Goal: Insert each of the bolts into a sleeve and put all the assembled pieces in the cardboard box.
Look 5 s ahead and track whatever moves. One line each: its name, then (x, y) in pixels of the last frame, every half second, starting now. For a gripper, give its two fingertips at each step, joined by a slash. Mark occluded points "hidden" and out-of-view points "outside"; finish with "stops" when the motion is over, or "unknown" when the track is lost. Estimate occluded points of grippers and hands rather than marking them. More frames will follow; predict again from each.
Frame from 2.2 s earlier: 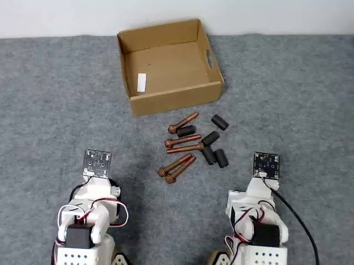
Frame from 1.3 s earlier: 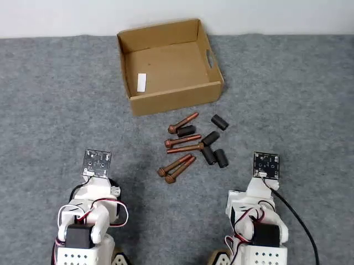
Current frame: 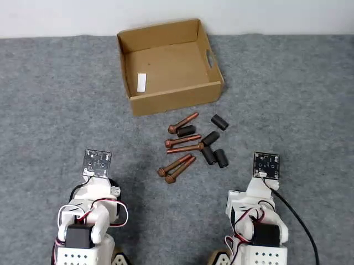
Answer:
black sleeve: (220, 122) (220, 122) (220, 122) (220, 122) (220, 122) (220, 122) (222, 124) (228, 131) (243, 156) (258, 177) (271, 192)
left gripper: (105, 181)/(112, 181) (105, 181)/(112, 181) (105, 181)/(112, 181) (105, 181)/(112, 181) (105, 181)/(112, 181) (105, 181)/(112, 181) (105, 181)/(112, 181) (105, 181)/(112, 181) (105, 181)/(112, 181) (104, 176)/(111, 176) (101, 165)/(108, 165)
right gripper: (246, 197)/(253, 197) (246, 197)/(253, 197) (248, 167)/(255, 167) (246, 132)/(256, 129) (223, 129)/(235, 120) (214, 132)/(225, 118) (217, 131)/(226, 120) (223, 134)/(231, 127) (239, 157)/(249, 153) (253, 177)/(264, 176) (266, 190)/(277, 193)

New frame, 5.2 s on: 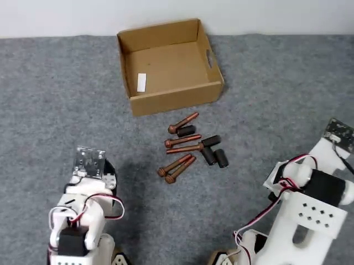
black sleeve: (276, 198) (276, 198) (276, 198) (276, 198) (276, 198) (276, 198) (276, 198) (283, 183) (270, 174) (230, 169) (194, 169)
copper bolt: (186, 149) (186, 149) (186, 149) hidden hidden hidden hidden hidden (144, 134) (146, 143) (152, 147)
left gripper: (100, 160)/(106, 160) (129, 157)/(136, 163) (161, 155)/(168, 167) (185, 144)/(189, 160) (191, 140)/(195, 155) (194, 143)/(196, 151) (201, 131)/(204, 137) (184, 130)/(189, 136) (151, 126)/(161, 130) (138, 134)/(150, 140) (139, 139)/(152, 144)
right gripper: (271, 196)/(283, 200) (271, 196)/(283, 201) (271, 197)/(283, 201) (271, 197)/(283, 201) (271, 197)/(283, 201) (271, 197)/(283, 201) (271, 197)/(283, 201) (275, 178)/(290, 181) (261, 171)/(277, 172) (222, 168)/(237, 165) (184, 169)/(199, 162)

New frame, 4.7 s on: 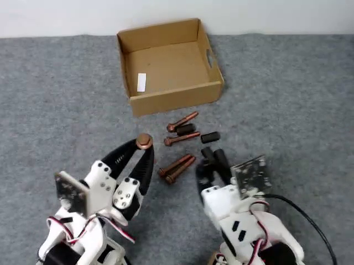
black sleeve: (207, 168) (185, 170) (180, 171) (180, 171) (186, 169) (208, 148) (204, 109) hidden hidden hidden hidden
copper bolt: (148, 149) (154, 145) (166, 157) (177, 170) (186, 170) (209, 146) (203, 103) (189, 80) (181, 82) hidden hidden
left gripper: (138, 141)/(150, 147) (140, 138)/(153, 141) (154, 149)/(166, 154) (167, 161)/(180, 169) (162, 160)/(178, 171) (132, 153)/(137, 157) (115, 163)/(121, 163) (115, 164)/(121, 164) (115, 164)/(121, 164) (113, 164)/(118, 164) (111, 163)/(116, 163)
right gripper: (199, 168)/(213, 162) (175, 171)/(189, 161) (170, 172)/(184, 161) (170, 172)/(184, 162) (176, 168)/(191, 159) (199, 140)/(215, 138) (193, 99)/(209, 99) (182, 80)/(195, 79) (176, 84)/(186, 83) (175, 82)/(191, 79) (182, 77)/(198, 74)

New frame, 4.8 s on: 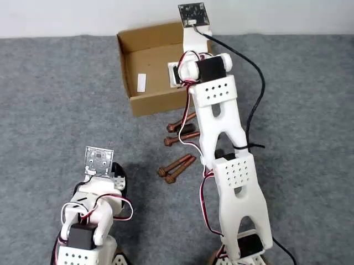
black sleeve: hidden hidden (209, 155) (209, 155) (209, 155) (209, 155) (210, 151) (233, 173) hidden hidden (258, 179)
left gripper: (111, 163)/(116, 163) (111, 163)/(116, 163) (111, 163)/(116, 163) (111, 163)/(116, 163) (111, 163)/(116, 163) (111, 163)/(116, 163) (111, 164)/(116, 164) (110, 158)/(115, 158) (130, 167)/(138, 170) (149, 173)/(160, 179) (163, 168)/(175, 177)
right gripper: (181, 77)/(197, 74) (186, 91)/(202, 87) (196, 150)/(211, 143) (197, 161)/(212, 151) (200, 160)/(213, 152) (203, 160)/(213, 153) (203, 153)/(215, 149) (228, 174)/(241, 172) (240, 178)/(253, 178) (249, 180)/(263, 183) (251, 176)/(265, 180)

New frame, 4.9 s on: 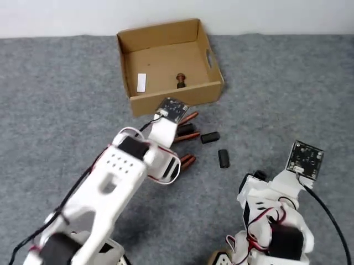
copper bolt: (174, 165) (174, 165) (174, 165) (165, 159) (156, 154) (147, 148) (131, 150) (133, 156) hidden (133, 157) (133, 157)
copper bolt: (180, 170) (180, 170) (180, 170) (188, 174) (195, 178) (203, 182) stops
left gripper: (161, 168)/(173, 177) (169, 164)/(183, 176) (168, 153)/(178, 163) (159, 153)/(169, 160) (151, 153)/(160, 157) (143, 153)/(150, 153) (131, 159)/(141, 149) (124, 165)/(145, 152) (123, 165)/(141, 177) (125, 152)/(130, 168) (134, 148)/(132, 165)

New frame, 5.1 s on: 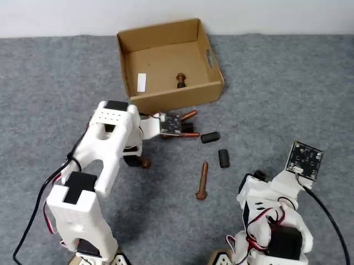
black sleeve: (258, 178) (258, 178) (258, 179) (252, 173) (223, 181) (205, 187) (203, 188) (203, 188) (202, 189) (201, 189) (206, 188)
copper bolt: (133, 157) (135, 158) (139, 153) (136, 154) (162, 148) (189, 152) (202, 161) (200, 160) (200, 172) (199, 183) (204, 185)
left gripper: (136, 149)/(134, 166) (143, 158)/(141, 167) (147, 151)/(145, 158) (142, 143)/(147, 151) (164, 137)/(173, 143) (188, 141)/(198, 147) (201, 150)/(211, 157) (198, 150)/(208, 156) (197, 162)/(207, 169) (182, 170)/(193, 177) (157, 161)/(168, 167)
right gripper: (251, 175)/(265, 179) (251, 175)/(265, 179) (251, 176)/(265, 179) (243, 169)/(259, 172) (214, 180)/(230, 179) (196, 187)/(213, 184) (196, 188)/(212, 185) (195, 188)/(211, 185) (194, 189)/(210, 185) (194, 189)/(209, 185) (198, 186)/(214, 183)

